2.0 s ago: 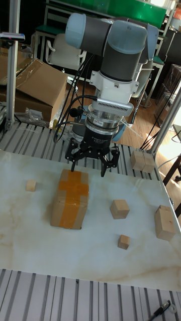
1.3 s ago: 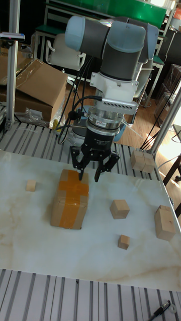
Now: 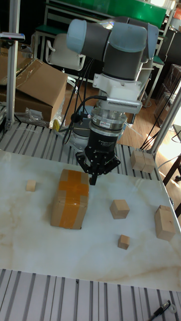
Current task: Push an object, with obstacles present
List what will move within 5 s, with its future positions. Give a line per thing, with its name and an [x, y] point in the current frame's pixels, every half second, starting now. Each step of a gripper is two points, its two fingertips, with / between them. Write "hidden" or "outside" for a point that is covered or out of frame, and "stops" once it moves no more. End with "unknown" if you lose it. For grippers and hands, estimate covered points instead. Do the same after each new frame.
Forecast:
black two-finger gripper: [92, 184]/[94, 184] [95, 183]/[97, 184] [104, 190]/[106, 190] [114, 201]/[117, 202] [122, 213]/[124, 213] [126, 221]/[128, 221] [128, 226]/[130, 227] [129, 229]/[131, 229] [128, 229]/[130, 229] [125, 227]/[127, 227] [124, 227]/[127, 227]

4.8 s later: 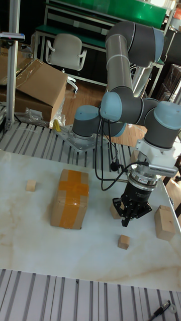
small wooden cube: [124, 242] [124, 242] [124, 242] [124, 244] [125, 246] [126, 248] [125, 250] [125, 253] [125, 256] stops
black two-finger gripper: [124, 226]/[126, 226] [126, 228]/[128, 229] [126, 231]/[128, 231] [124, 235]/[127, 235] [125, 239]/[127, 239] [128, 240]/[130, 241] [127, 243]/[130, 243] [126, 245]/[129, 246] [127, 248]/[129, 248] [127, 248]/[130, 248] [132, 248]/[134, 248]

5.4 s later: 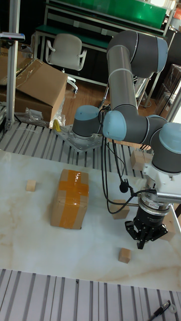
small wooden cube: [125, 256] [125, 256] [125, 256] [125, 256] [125, 256] [119, 253] [115, 252] [104, 251] [101, 250] [93, 248] [81, 246]
black two-finger gripper: [139, 248]/[141, 249] [139, 251]/[141, 251] [139, 254]/[141, 254] [137, 257]/[140, 257] [135, 261]/[137, 261] [126, 256]/[129, 256] [122, 255]/[125, 255] [111, 253]/[113, 254] [108, 253]/[110, 254] [100, 251]/[102, 251] [88, 247]/[90, 248]

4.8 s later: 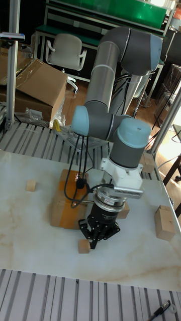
small wooden cube: [84, 246] [75, 246] [65, 245] [60, 244] [60, 244] [59, 244] [46, 242] [41, 241] [37, 240] [31, 240] [29, 239]
black two-finger gripper: [91, 248]/[94, 248] [82, 246]/[84, 247] [72, 244]/[74, 244] [68, 243]/[71, 243] [70, 244]/[72, 244] [67, 245]/[69, 245] [54, 243]/[56, 243] [48, 241]/[50, 241] [44, 239]/[47, 239] [37, 234]/[39, 235] [32, 231]/[35, 231]

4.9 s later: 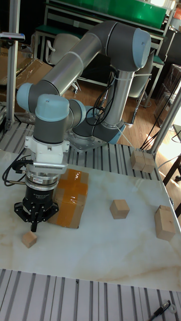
black two-finger gripper: [33, 231]/[35, 231] [32, 230]/[34, 230] [30, 228]/[33, 228] [29, 225]/[31, 225] [28, 222]/[30, 222] [33, 219]/[36, 219] [36, 218]/[39, 218] [37, 218]/[40, 218] [34, 219]/[36, 219] [31, 221]/[33, 221] [31, 222]/[33, 222]

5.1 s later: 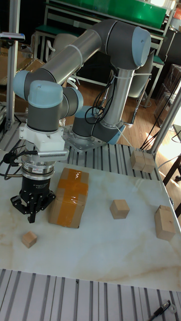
black two-finger gripper: [31, 222]/[33, 222] [35, 219]/[37, 219] [39, 217]/[42, 217] [43, 215]/[45, 215] [45, 216]/[47, 216] [45, 222]/[47, 222] [44, 232]/[46, 232] [43, 242]/[45, 241] [39, 246]/[41, 246] [33, 246]/[35, 246] [29, 244]/[32, 244]

